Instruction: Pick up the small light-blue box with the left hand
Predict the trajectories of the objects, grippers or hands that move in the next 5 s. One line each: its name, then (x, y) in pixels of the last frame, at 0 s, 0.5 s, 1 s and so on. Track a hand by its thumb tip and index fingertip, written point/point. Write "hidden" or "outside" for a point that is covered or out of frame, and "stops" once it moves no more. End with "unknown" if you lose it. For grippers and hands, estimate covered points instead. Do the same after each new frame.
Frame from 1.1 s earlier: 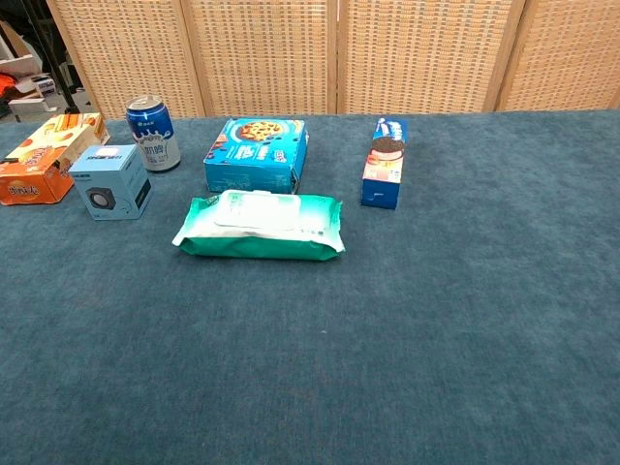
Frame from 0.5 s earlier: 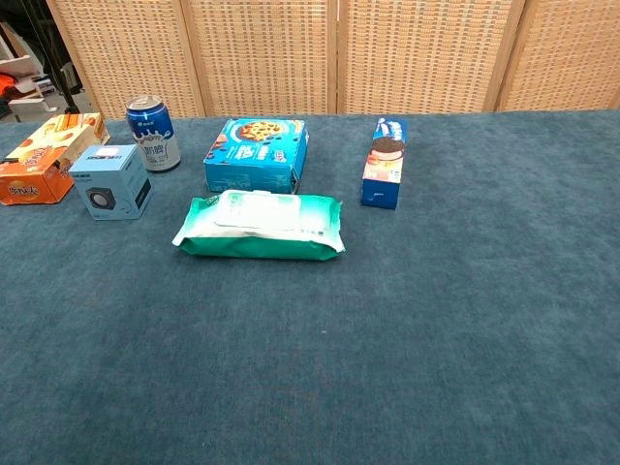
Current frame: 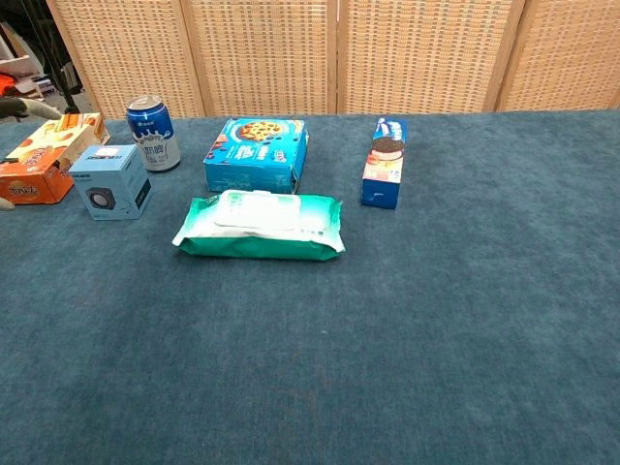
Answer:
small light-blue speaker box: (111, 181) (110, 183) (99, 176) (54, 197) (17, 248) (24, 272) (22, 278) (22, 255) (52, 228) (63, 245) (55, 281)
five-fingered robot hand: (14, 206)/(61, 116) (79, 204)/(113, 133) (94, 200)/(123, 141) (44, 217)/(81, 163) (0, 263)/(43, 201) (0, 286)/(52, 199) (9, 294)/(60, 223) (13, 262)/(49, 196) (35, 230)/(49, 166) (41, 241)/(46, 171) (40, 261)/(41, 165)

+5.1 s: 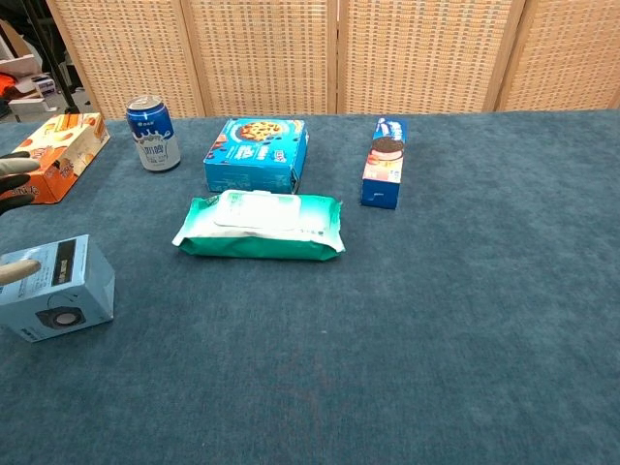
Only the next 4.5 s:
small light-blue speaker box: (53, 288) (46, 297) (46, 297) (46, 297) (45, 296) (50, 279) (69, 235) (63, 263) (65, 292) (56, 300)
five-fingered robot hand: (40, 264)/(40, 164) (1, 261)/(13, 129) (52, 283)/(88, 170) (81, 295)/(103, 195) (87, 284)/(90, 199) (86, 255)/(88, 199) (78, 208)/(88, 151) (57, 240)/(81, 176) (40, 264)/(64, 188) (0, 260)/(19, 170)

